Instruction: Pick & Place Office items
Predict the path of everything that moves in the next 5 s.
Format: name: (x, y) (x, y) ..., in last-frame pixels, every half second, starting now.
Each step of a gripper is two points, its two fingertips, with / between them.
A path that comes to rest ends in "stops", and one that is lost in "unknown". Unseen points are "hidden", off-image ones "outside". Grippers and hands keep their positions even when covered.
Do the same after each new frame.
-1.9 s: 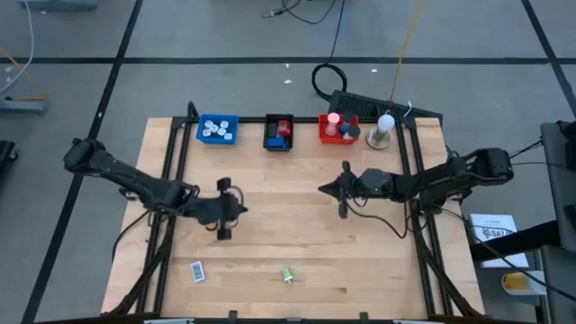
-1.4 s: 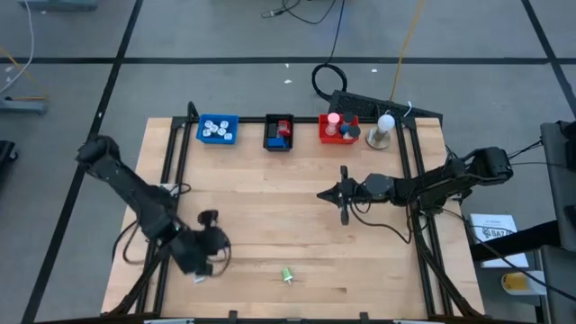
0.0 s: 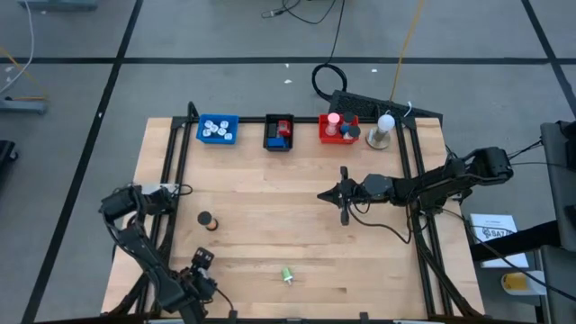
small white and blue box: hidden hidden hidden hidden hidden hidden (263, 140) hidden hidden hidden (275, 124)
robot's left gripper: (203, 259)/(194, 274) (212, 262)/(210, 268) (238, 256)/(238, 257) (239, 247)/(243, 262) (239, 248)/(243, 259) (239, 220)/(243, 228) (255, 157)/(260, 162) (268, 126)/(274, 128) (274, 124)/(280, 124) (271, 122)/(280, 123) (267, 117)/(275, 120)

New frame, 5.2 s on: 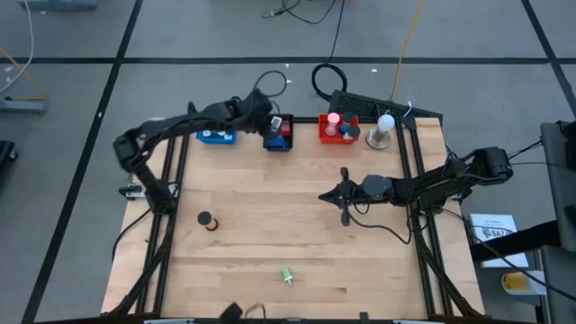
robot's left gripper: (266, 121)/(269, 123) (273, 151)/(273, 151) (277, 185)/(277, 185) (273, 188)/(273, 189) (237, 200)/(237, 200) (209, 208)/(217, 221) (197, 212)/(211, 230) (198, 212)/(212, 230) (202, 216)/(209, 225) (259, 166)/(265, 177) (289, 166)/(291, 177)

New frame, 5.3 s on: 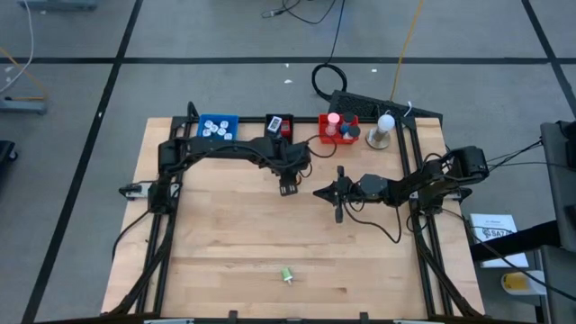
robot's left gripper: (290, 167)/(292, 178) (282, 159)/(284, 175) (266, 173)/(267, 175) (258, 174)/(258, 175) stops
robot's right gripper: (312, 193)/(312, 193) (313, 193)/(313, 193) (308, 182)/(310, 179) (299, 175)/(306, 161) (293, 178)/(300, 161) (288, 178)/(294, 162) (291, 174)/(295, 164) (319, 128)/(327, 120) (331, 124)/(340, 117) (331, 127)/(339, 121) (331, 128)/(339, 122)

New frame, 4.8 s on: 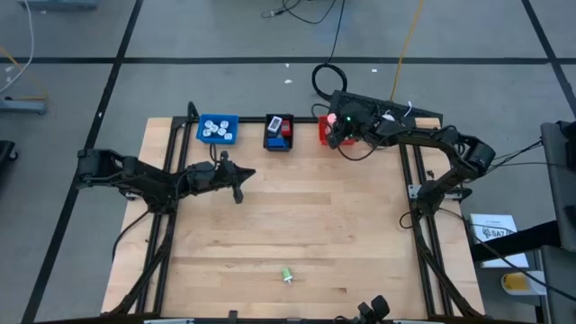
small green and white bottle: (287, 275) (287, 275) (287, 275) (287, 275) (287, 275) (287, 275) (288, 274) (293, 270) stops
robot's left gripper: (256, 171)/(256, 172) (256, 171)/(256, 172) (256, 171)/(256, 172) (259, 185)/(259, 186) (271, 220)/(271, 220) (285, 265)/(282, 272) (293, 269)/(283, 284) (291, 268)/(287, 274) (292, 264)/(290, 270) (294, 260)/(288, 276) (294, 259)/(292, 275)
robot's right gripper: (330, 128)/(339, 122) (331, 131)/(339, 125) (329, 128)/(340, 120) (339, 131)/(343, 127) (330, 177)/(330, 177) (324, 187)/(324, 187) (322, 187)/(322, 187) stops

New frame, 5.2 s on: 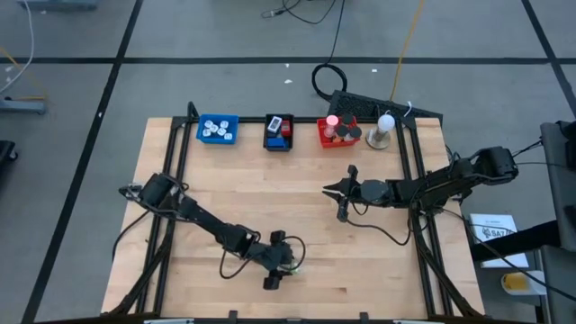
small green and white bottle: (293, 267) (296, 263) (298, 250) (298, 240) (298, 239) (296, 222) hidden hidden hidden hidden hidden
robot's left gripper: (294, 258)/(293, 274) (295, 259)/(293, 267) (301, 252)/(298, 259) (298, 237)/(296, 244) (298, 237)/(295, 244) (290, 215)/(286, 231) (256, 189)/(258, 197) (258, 192)/(258, 194) (258, 193)/(258, 194) (258, 195)/(258, 196) (262, 197)/(262, 197)
robot's right gripper: (321, 191)/(322, 188) (322, 191)/(322, 188) (319, 215)/(320, 204) (304, 244)/(300, 228) (296, 242)/(293, 234) (295, 231)/(294, 223) (286, 193)/(288, 186) (282, 196)/(283, 189) (284, 196)/(285, 189) (281, 198)/(282, 186) (291, 197)/(292, 191)

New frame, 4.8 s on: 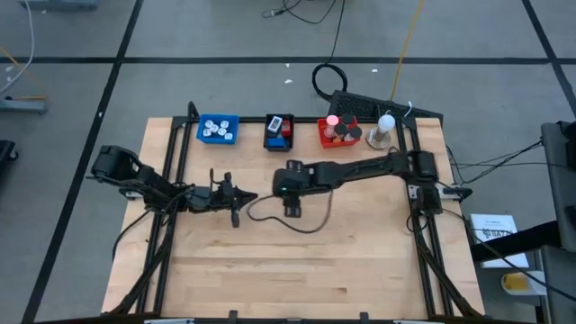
small green and white bottle: hidden hidden (281, 193) (279, 191) (268, 181) (258, 171) hidden hidden hidden hidden hidden
robot's left gripper: (258, 195)/(258, 197) (273, 192)/(274, 194) (279, 185)/(283, 198) (284, 181)/(287, 197) (285, 186)/(287, 192) (263, 147)/(263, 147) (255, 164)/(262, 172) (253, 163)/(263, 174) (252, 164)/(257, 170) (248, 141)/(254, 145) (232, 123)/(238, 126)
robot's right gripper: (282, 197)/(283, 184) (310, 195)/(310, 194) (325, 191)/(325, 191) stops

